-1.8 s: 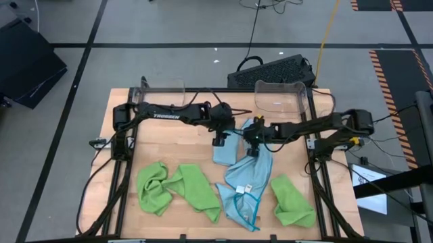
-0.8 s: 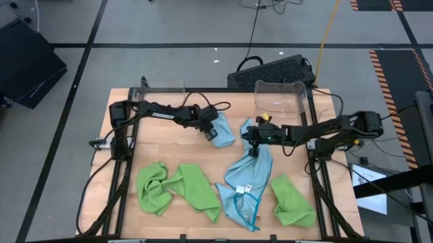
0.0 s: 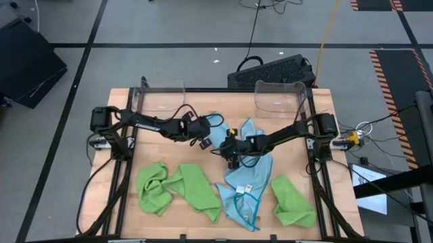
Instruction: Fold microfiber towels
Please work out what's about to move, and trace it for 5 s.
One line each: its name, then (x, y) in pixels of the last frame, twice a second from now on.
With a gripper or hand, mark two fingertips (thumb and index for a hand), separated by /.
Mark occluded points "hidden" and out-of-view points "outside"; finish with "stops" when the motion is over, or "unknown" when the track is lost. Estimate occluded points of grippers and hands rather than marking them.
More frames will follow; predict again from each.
robot's left gripper: (203, 126)/(206, 130) (212, 134)/(214, 138) (213, 140)/(214, 148) (213, 139)/(213, 148) (215, 143)/(213, 151) (215, 147)/(212, 153) (217, 149)/(217, 150) (219, 143)/(219, 143) (220, 141)/(220, 142) (221, 142)/(221, 142) (221, 137)/(221, 141)
robot's right gripper: (222, 151)/(222, 143) (223, 149)/(223, 142) (223, 150)/(222, 146) (225, 151)/(225, 143) (229, 152)/(229, 144) (227, 152)/(227, 144) (228, 155)/(227, 147) (227, 149)/(228, 141) (224, 147)/(225, 138) (223, 143)/(224, 137) (224, 140)/(224, 139)

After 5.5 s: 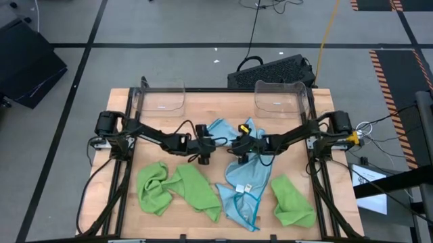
folded light blue towel: (223, 132) (231, 133) (233, 132) (234, 132) (235, 132) (237, 135) (237, 137) (237, 137) (236, 135) (237, 132) (239, 131)
robot's left gripper: (213, 135)/(213, 147) (222, 135)/(223, 146) (221, 127)/(222, 138) (222, 132)/(222, 136) (222, 129)/(222, 129) stops
robot's right gripper: (231, 141)/(231, 141) (239, 138)/(239, 138) (241, 133)/(241, 133) (241, 133)/(242, 133) (244, 134)/(245, 131) (254, 148)/(259, 139) (245, 147)/(251, 137) (226, 153)/(231, 143) (228, 145)/(233, 135) (225, 138)/(231, 125) (226, 138)/(230, 128)

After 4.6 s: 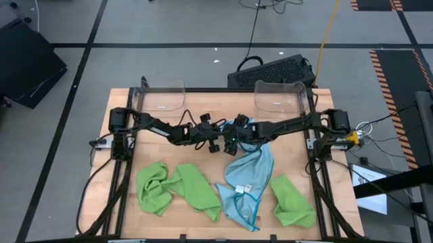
folded light blue towel: (237, 131) (239, 131) (240, 131) (256, 119) (271, 92) (270, 92) (269, 95) (269, 97) (269, 100) stops
hand on the right: outside outside outside outside outside (309, 242)/(311, 236) (306, 236)/(302, 225) (309, 238)/(303, 226) stops
robot's left gripper: (222, 130)/(222, 130) (224, 130)/(224, 131) (225, 131)/(225, 132) (224, 131)/(227, 139) (227, 143)/(229, 150) (228, 148)/(230, 156) (229, 147)/(231, 155) (229, 147)/(231, 155) (229, 147)/(231, 155) (229, 144)/(231, 152) (232, 139)/(234, 147)
robot's right gripper: (225, 139)/(230, 126) (227, 137)/(230, 129) (234, 135)/(234, 134) (255, 117)/(255, 115) (272, 93)/(272, 91) (270, 94)/(270, 92) (268, 94)/(267, 91) (267, 97)/(266, 90) stops

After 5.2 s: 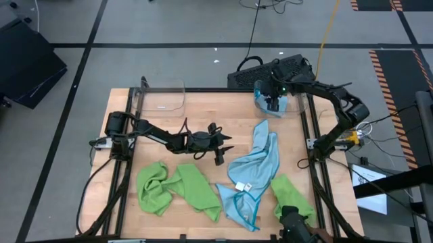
folded light blue towel: (271, 103) (273, 102) (278, 102) (280, 102) (277, 102) (275, 101) stops
robot's left gripper: (232, 138)/(234, 146) (232, 138)/(234, 146) (232, 138)/(234, 146) (233, 140)/(234, 148) (233, 140)/(234, 148) (233, 141)/(234, 149) (233, 141)/(234, 149) (233, 141)/(234, 150) (230, 155)/(230, 164) (225, 172)/(226, 181) (239, 188)/(238, 198)
robot's right gripper: (265, 100)/(266, 93) (266, 97)/(266, 96) (273, 94)/(273, 94) (276, 105)/(276, 105) (272, 105)/(271, 103) (271, 100)/(270, 94) (269, 95)/(270, 87) (263, 99)/(266, 91) (257, 128)/(260, 119) (249, 154)/(250, 146) (251, 173)/(251, 164)

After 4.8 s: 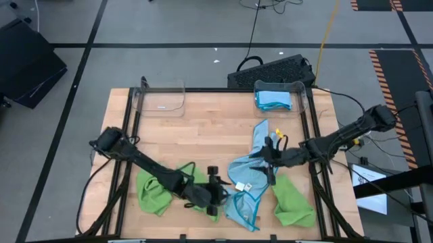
robot's left gripper: (231, 184)/(231, 194) (243, 186)/(241, 197) (240, 182)/(238, 193) (241, 182)/(239, 193) (243, 178)/(241, 189) (242, 180)/(241, 186) (237, 175)/(237, 180) (235, 175)/(235, 175) (235, 165)/(235, 166) (231, 170)/(231, 171) (233, 168)/(233, 169)
robot's right gripper: (250, 168)/(249, 159) (252, 177)/(252, 168) (248, 174)/(249, 165) (247, 182)/(248, 173) (249, 185)/(249, 176) (250, 189)/(250, 180) (250, 189)/(250, 180) (249, 185)/(249, 176) (245, 181)/(246, 173) (245, 186)/(246, 177) (241, 191)/(241, 179)

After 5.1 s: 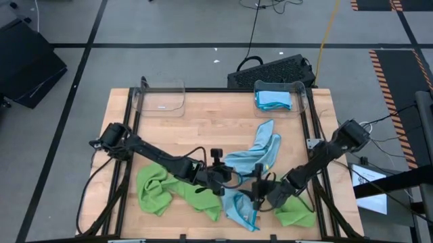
light blue towel with white tag: (255, 156) (256, 153) (257, 150) (258, 147) (259, 145) (260, 143) (260, 141) (259, 141) (262, 140) stops
robot's left gripper: (233, 168)/(233, 168) (229, 157)/(229, 157) (229, 150)/(229, 150) (230, 146)/(230, 147) (226, 143)/(227, 149) (231, 144)/(232, 156) (233, 150)/(233, 161) (244, 166)/(245, 174) (240, 148)/(243, 157) (246, 131)/(249, 140) (248, 134)/(250, 144)
robot's right gripper: (238, 189)/(239, 176) (235, 180)/(238, 168) (233, 166)/(239, 155) (230, 156)/(234, 148) (233, 151)/(233, 151) (245, 144)/(245, 144) (259, 136)/(259, 136) (261, 135)/(261, 134) (265, 136)/(265, 136) (268, 135)/(268, 135) (269, 135)/(269, 135)

